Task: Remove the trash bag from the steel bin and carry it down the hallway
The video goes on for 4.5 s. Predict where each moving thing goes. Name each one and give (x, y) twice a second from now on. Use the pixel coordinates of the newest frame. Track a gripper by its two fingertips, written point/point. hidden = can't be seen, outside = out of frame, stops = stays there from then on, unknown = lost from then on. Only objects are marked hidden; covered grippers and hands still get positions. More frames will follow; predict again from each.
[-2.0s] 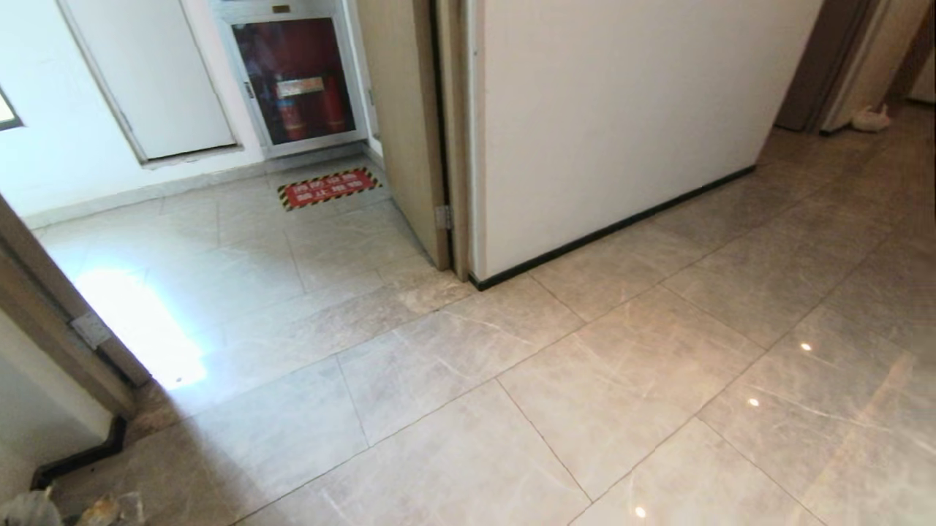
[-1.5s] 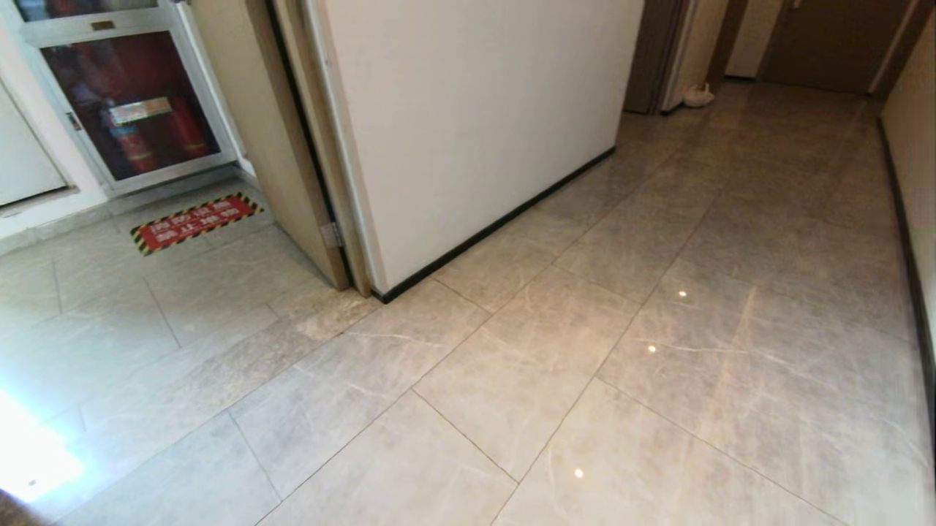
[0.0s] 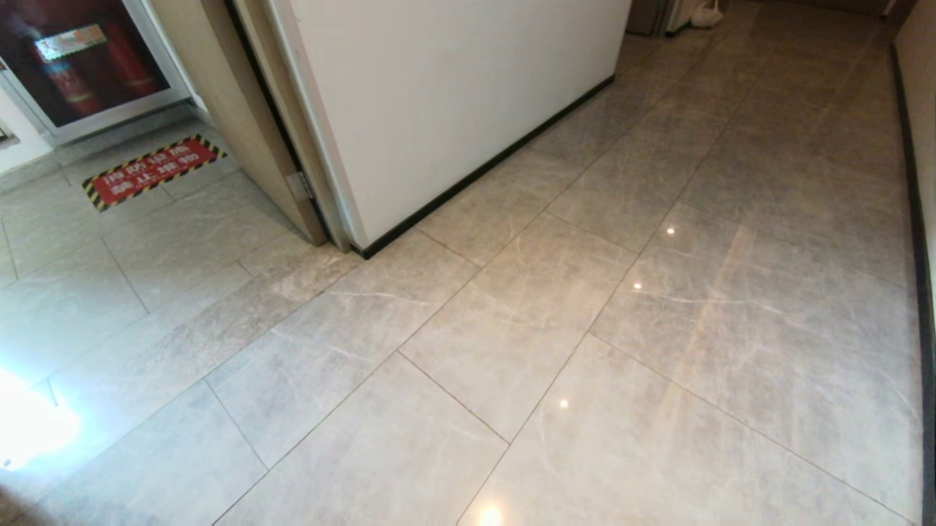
white plastic trash bag: hidden (790, 513) (803, 513) (818, 495) (819, 472) (733, 443) (700, 473) (682, 498) stops
robot's right gripper: outside outside outside outside outside (792, 411)/(794, 411) (754, 451)/(763, 450) (727, 439)/(772, 435) (748, 444)/(812, 438) (827, 452)/(869, 446)

